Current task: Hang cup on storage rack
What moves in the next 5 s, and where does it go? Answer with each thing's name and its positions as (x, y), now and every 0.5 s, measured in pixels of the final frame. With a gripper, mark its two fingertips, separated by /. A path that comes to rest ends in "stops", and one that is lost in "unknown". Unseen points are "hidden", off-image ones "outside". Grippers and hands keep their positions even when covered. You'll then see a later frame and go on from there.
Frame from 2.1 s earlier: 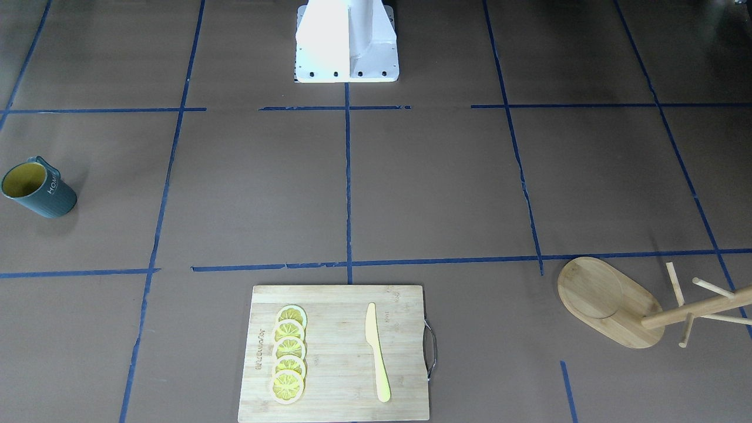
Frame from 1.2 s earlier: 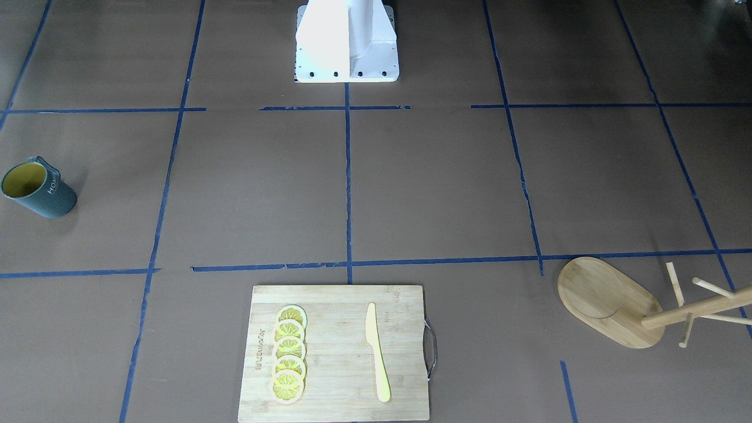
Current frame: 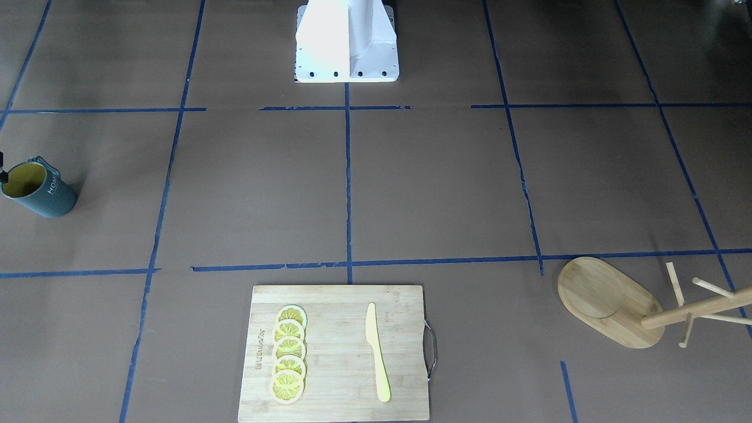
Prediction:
blue mug with yellow interior: (40, 188) (40, 188) (40, 188) (40, 188) (45, 188) (53, 188) (120, 183) (206, 181) (292, 180) (345, 180) (351, 179)
robot's right gripper: (6, 180)/outside (24, 182)/outside (37, 192)/outside (35, 200)/(16, 206) (27, 202)/(25, 203) (37, 194)/(35, 195) (99, 187)/(96, 187) (211, 171)/(208, 171) (297, 163)/(295, 163) (334, 172)/(332, 171) (340, 171)/(332, 169)

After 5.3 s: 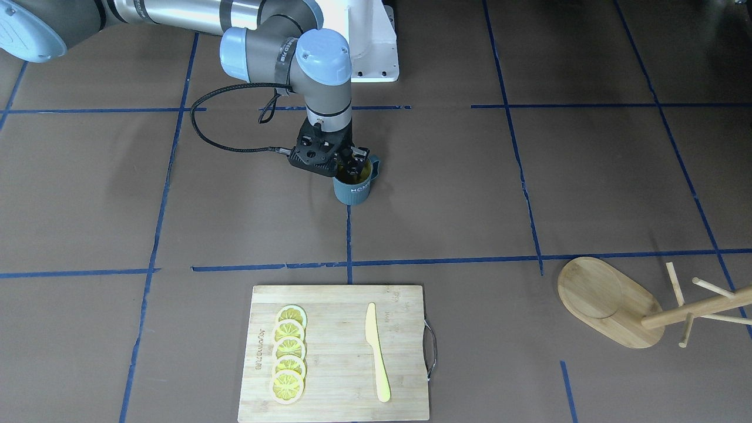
robot's left gripper: outside/(751, 128) outside/(749, 128) outside/(748, 126) outside/(750, 128) outside outside/(744, 137) (690, 173)/(648, 147) (570, 181)/(535, 152) (483, 178)/(452, 149) (418, 165)/(389, 139) (396, 164)/(370, 139)
robot's right gripper: (349, 172)/(325, 165) (337, 167)/(294, 157) (223, 184)/(171, 181) (41, 192)/outside outside outside outside outside stops

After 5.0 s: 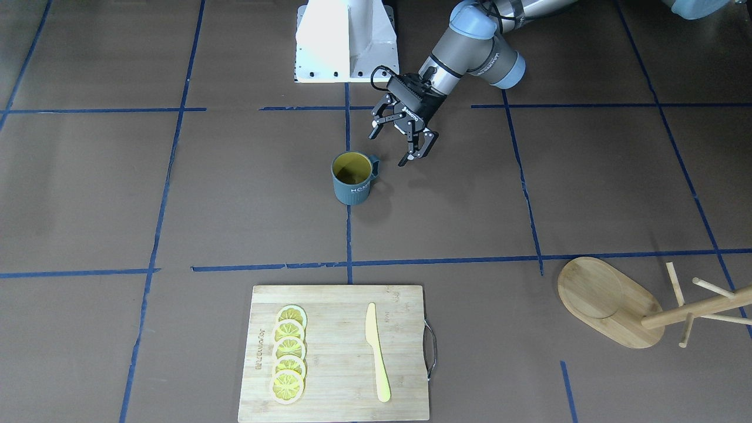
blue mug with yellow interior: (354, 179) (354, 179) (354, 179) (352, 177) (350, 176) (347, 174) (361, 184) (379, 197) (432, 215) (491, 233) (551, 250)
robot's left gripper: (397, 164)/(371, 139) (382, 170)/(356, 145) (380, 174)/(355, 151) (380, 180)/(357, 161) (378, 182)/(359, 168) (366, 173)/(360, 168) (365, 170)/(357, 165) (375, 179)/(367, 176) (431, 206)/(428, 206) (482, 212)/(485, 216) (537, 221)/(545, 226)

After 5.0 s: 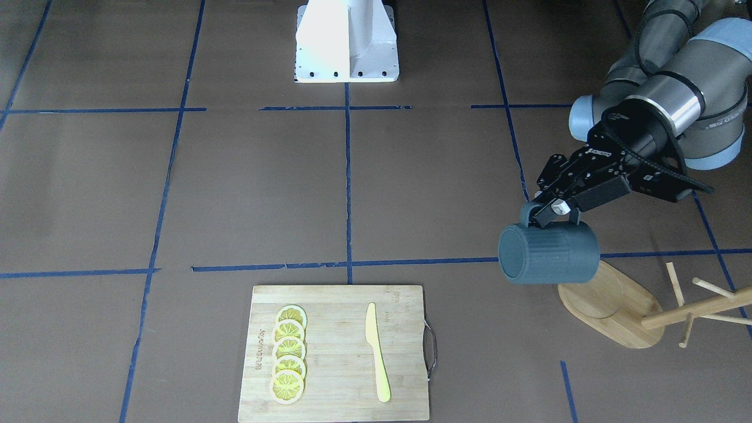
blue mug with yellow interior: (549, 250) (594, 253) (638, 256) (665, 261) (673, 268) (691, 277) (697, 286) (699, 295) (701, 304) (699, 299) (698, 298)
robot's left gripper: (534, 221)/(542, 225) (587, 217)/(597, 220) (626, 220)/(637, 222) (642, 232)/(653, 235) (649, 240)/(660, 243) (665, 248)/(676, 252) (678, 253)/(690, 258) (667, 247)/(709, 261) (664, 241)/(719, 259) (664, 211)/(721, 222) (672, 202)/(696, 202)

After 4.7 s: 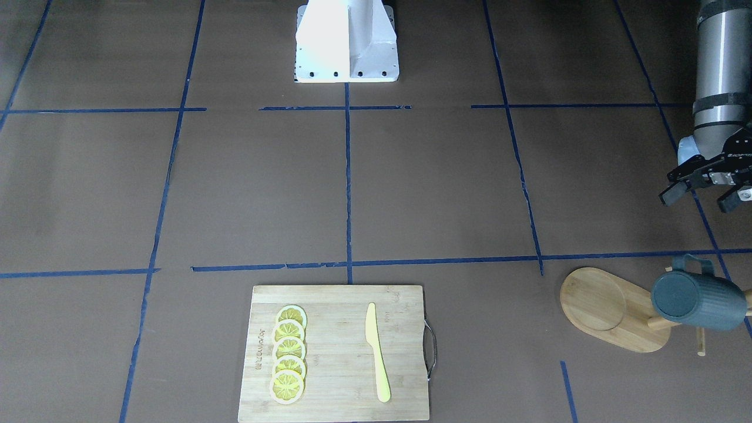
robot's left gripper: (659, 202)/(708, 208) (691, 207)/(701, 203) (727, 231)/(715, 218) (751, 253)/(726, 237) outside/(743, 254) outside/(747, 248) outside/(745, 234) outside outside outside outside

